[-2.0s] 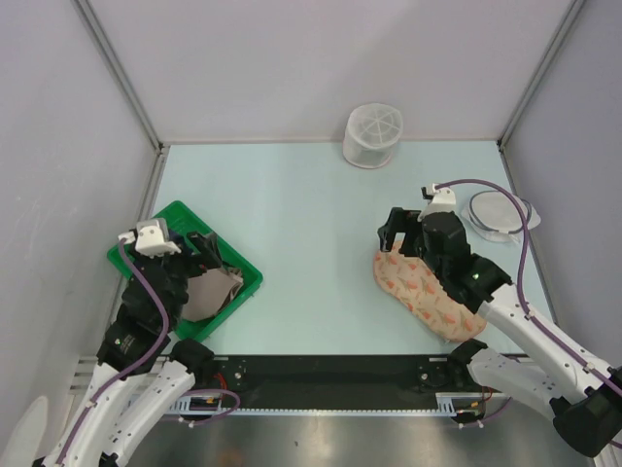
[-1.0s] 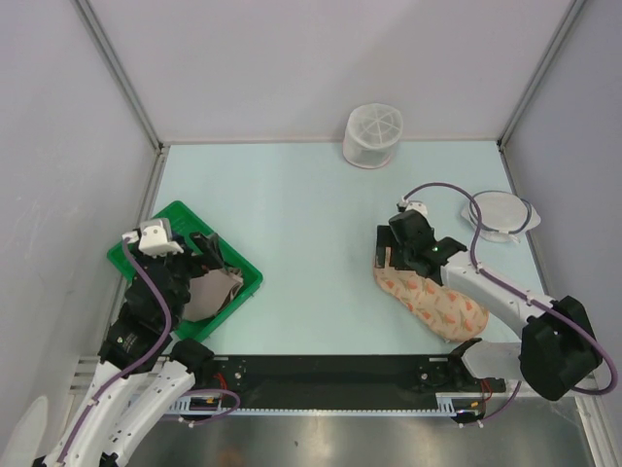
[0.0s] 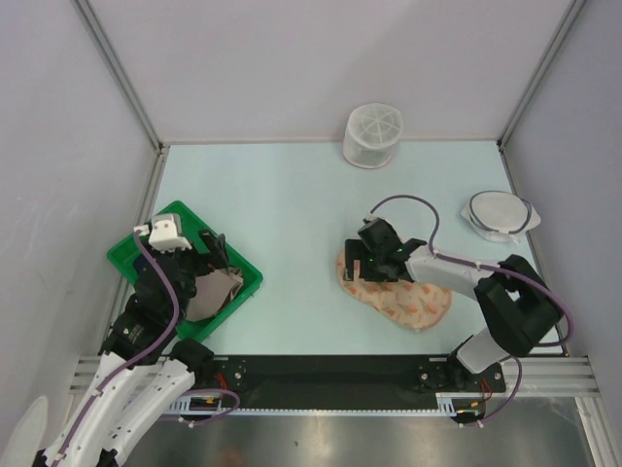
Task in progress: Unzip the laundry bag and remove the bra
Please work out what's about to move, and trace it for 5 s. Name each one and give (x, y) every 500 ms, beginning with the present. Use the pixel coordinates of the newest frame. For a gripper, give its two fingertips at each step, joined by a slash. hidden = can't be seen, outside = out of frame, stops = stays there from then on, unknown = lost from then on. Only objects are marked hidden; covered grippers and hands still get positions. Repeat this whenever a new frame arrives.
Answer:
peach patterned laundry bag: (394, 288) (361, 275) (339, 265) (324, 256) stops
robot's left gripper: (184, 240)/(221, 234) (184, 241)/(221, 234) (196, 240)/(231, 236) (266, 238)/(299, 241) (308, 247)/(337, 253) (311, 253)/(340, 257) (311, 254)/(340, 257) (314, 245)/(344, 252) (300, 283)/(329, 287) (311, 279)/(336, 280) (326, 278)/(326, 278)
robot's right gripper: (344, 277)/(374, 278) (286, 255)/(313, 252) (313, 235)/(344, 229) (340, 304)/(368, 301) (336, 310)/(357, 310) (339, 306)/(355, 306) (346, 302)/(350, 302) (346, 300)/(350, 301) (344, 300)/(348, 300) (341, 302)/(345, 302) (337, 303)/(348, 304)

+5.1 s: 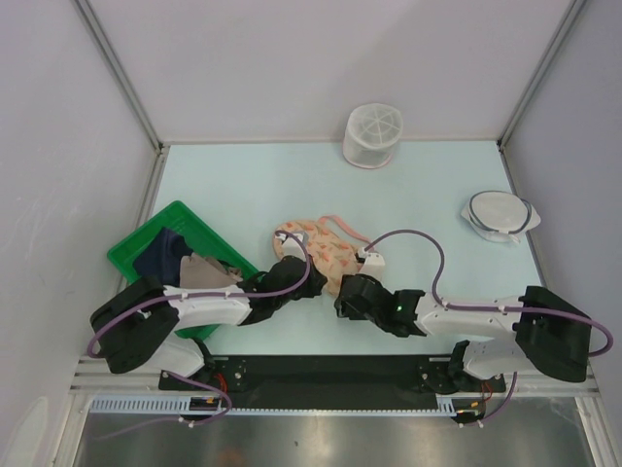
peach patterned laundry bag: (324, 256) (324, 256) (323, 256) (323, 256) (320, 256) (320, 256) (328, 254) (337, 247) (335, 244) stops
robot's left gripper: (326, 278)/(326, 278) (326, 278)/(326, 278) (326, 278)/(326, 278) (326, 278)/(326, 278) (325, 275)/(325, 275) (321, 274)/(321, 274) (328, 271)/(328, 271) (319, 256)/(341, 262) (304, 285)/(327, 286) (312, 286)/(318, 285) (313, 283)/(313, 283)
robot's right gripper: (336, 304)/(349, 304) (336, 308)/(349, 308) (340, 307)/(348, 307) (346, 305)/(346, 305) (349, 302)/(349, 302) (360, 301)/(360, 301) (367, 299)/(367, 299) (358, 306)/(358, 306) (328, 300)/(328, 300) (320, 300)/(320, 300) (319, 300)/(319, 300)

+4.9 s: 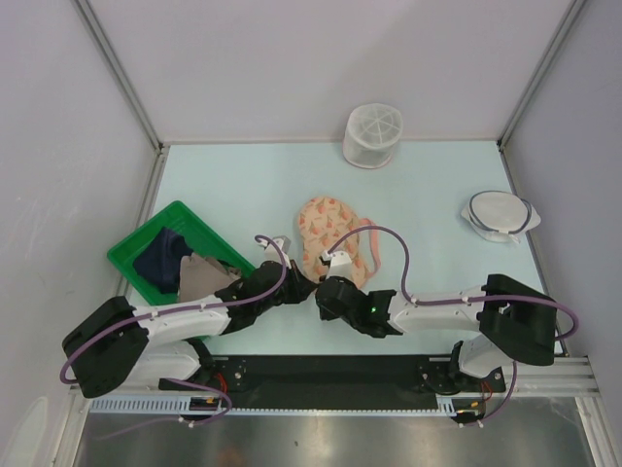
peach patterned laundry bag: (332, 242) (331, 242) (330, 242) (334, 242) (358, 245) (364, 252) (359, 255) stops
robot's left gripper: (314, 284)/(314, 284) (312, 281)/(312, 281) (306, 277)/(306, 277) (307, 278)/(307, 278) (319, 265)/(319, 265) (293, 259)/(318, 259) (297, 281)/(311, 280) (309, 279)/(309, 279) (309, 276)/(309, 276) (307, 275)/(307, 275) (304, 267)/(304, 267)
robot's right gripper: (318, 301)/(318, 301) (322, 298)/(322, 298) (338, 296)/(338, 296) (348, 293)/(348, 293) (349, 297)/(349, 297) (328, 303)/(328, 303) (313, 301)/(313, 301) (313, 300)/(313, 300) (315, 298)/(315, 298) (320, 298)/(320, 298) (332, 297)/(332, 297)

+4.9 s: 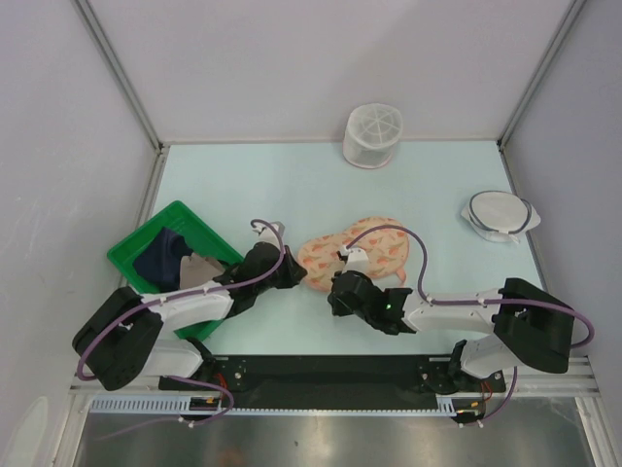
peach patterned laundry bag: (355, 256) (365, 256) (370, 258) (371, 259) (371, 259) (372, 258) (374, 258) (375, 258) (376, 258) (374, 257) (369, 257)
robot's left gripper: (304, 270)/(304, 270) (306, 263)/(306, 263) (305, 247)/(321, 247) (290, 261)/(311, 261) (303, 273)/(322, 272) (312, 278)/(328, 277) (327, 271)/(327, 271) (330, 271)/(330, 271) (331, 269)/(331, 269) (328, 269)/(328, 269) (318, 261)/(318, 261)
robot's right gripper: (330, 297)/(330, 297) (337, 296)/(337, 296) (336, 296)/(336, 296) (328, 301)/(328, 301) (319, 298)/(319, 298) (335, 297)/(336, 297) (337, 296)/(342, 295) (335, 290)/(342, 289) (340, 286)/(343, 286) (342, 284)/(342, 284) (348, 284)/(348, 284)

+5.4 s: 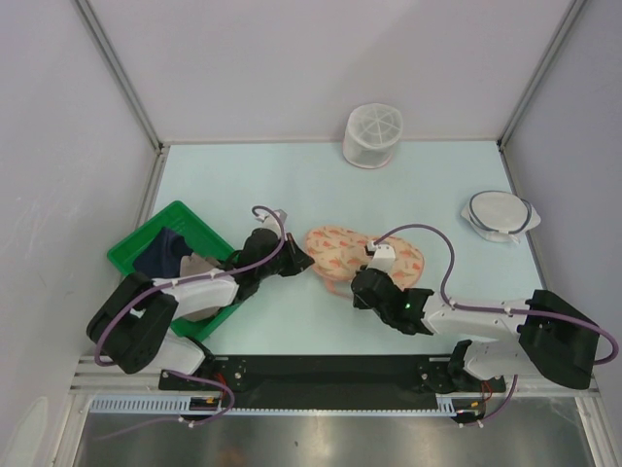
peach patterned laundry bag: (364, 257) (362, 255) (362, 255) (361, 255) (361, 255) (361, 255) (361, 255) (360, 255) (357, 255) (354, 252) (353, 250)
robot's left gripper: (312, 259)/(312, 259) (305, 252)/(317, 250) (306, 270)/(325, 267) (321, 269)/(323, 268) (326, 265)/(326, 265) (327, 264)/(327, 264) (327, 265)/(327, 265) (325, 265)/(325, 265) (320, 262)/(320, 262) (315, 254)/(315, 254) (316, 251)/(316, 251)
robot's right gripper: (355, 288)/(355, 288) (356, 290)/(356, 290) (348, 290)/(351, 289) (341, 286)/(351, 285) (340, 287)/(352, 285) (338, 281)/(350, 279) (343, 280)/(344, 280) (345, 279)/(345, 279) (353, 281)/(353, 281) (366, 285)/(366, 285) (372, 288)/(372, 288)

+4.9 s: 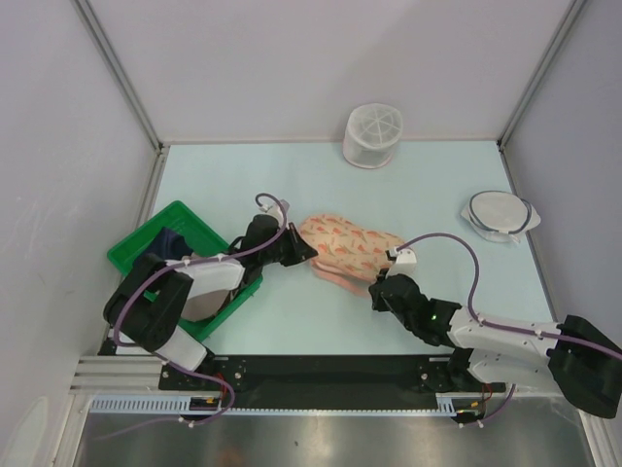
peach patterned laundry bag: (352, 250) (356, 249) (349, 249) (346, 250) (346, 250) (344, 250) (338, 248) (337, 246) (346, 243) stops
robot's left gripper: (315, 252)/(315, 252) (305, 248)/(324, 244) (310, 277)/(330, 273) (324, 280)/(334, 277) (332, 279)/(332, 279) (329, 276)/(329, 276) (324, 271)/(324, 271) (319, 270)/(319, 270) (329, 260)/(329, 260) (306, 256)/(325, 254) (293, 275)/(311, 273)
robot's right gripper: (371, 287)/(371, 287) (367, 291)/(367, 291) (340, 298)/(340, 298) (330, 299)/(330, 299) (330, 300)/(330, 300) (333, 298)/(333, 298) (340, 300)/(340, 300) (350, 301)/(350, 301) (352, 302)/(352, 302) (329, 300)/(329, 300) (310, 296)/(310, 296)

